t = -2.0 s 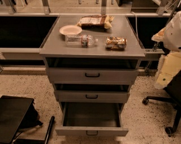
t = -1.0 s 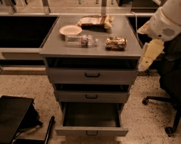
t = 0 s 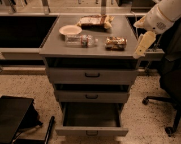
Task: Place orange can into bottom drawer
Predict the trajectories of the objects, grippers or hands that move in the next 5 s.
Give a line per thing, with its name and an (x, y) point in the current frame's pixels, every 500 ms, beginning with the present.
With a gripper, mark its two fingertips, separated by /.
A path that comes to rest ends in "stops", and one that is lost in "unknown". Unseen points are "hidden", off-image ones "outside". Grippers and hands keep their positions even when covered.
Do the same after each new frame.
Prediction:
robot gripper: (136, 57)/(134, 25) (126, 50)/(126, 22) (116, 42)/(119, 15) (113, 41)/(117, 13) (111, 40)/(114, 12) (113, 46)/(118, 20) (113, 51)/(118, 28) (113, 52)/(117, 30) (112, 51)/(116, 33) (111, 50)/(114, 36) (111, 48)/(112, 39)

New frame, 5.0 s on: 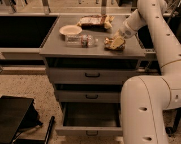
orange can: (115, 44) (116, 42) (124, 33) (128, 32) (130, 36) (130, 52) (131, 78) (130, 93) (128, 100) (122, 108) (112, 113)
robot gripper: (111, 48)/(112, 39) (111, 46)/(113, 36) (119, 38)/(121, 27) (123, 38)/(125, 25) (125, 42)/(127, 29) (125, 58)/(128, 45) (126, 84)/(128, 71) (126, 98)/(128, 86) (123, 104)/(125, 93) (117, 111)/(120, 102) (109, 116)/(111, 107)

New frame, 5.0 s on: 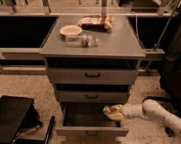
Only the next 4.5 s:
orange can: (112, 113) (111, 114) (109, 114) (108, 115) (107, 116) (104, 119) (103, 121) stops
robot gripper: (109, 116)/(111, 107) (107, 116)/(109, 108) (105, 116)/(108, 109) (104, 117)/(107, 110) (104, 118)/(106, 111) (101, 120)/(104, 114) (99, 123)/(102, 117) stops

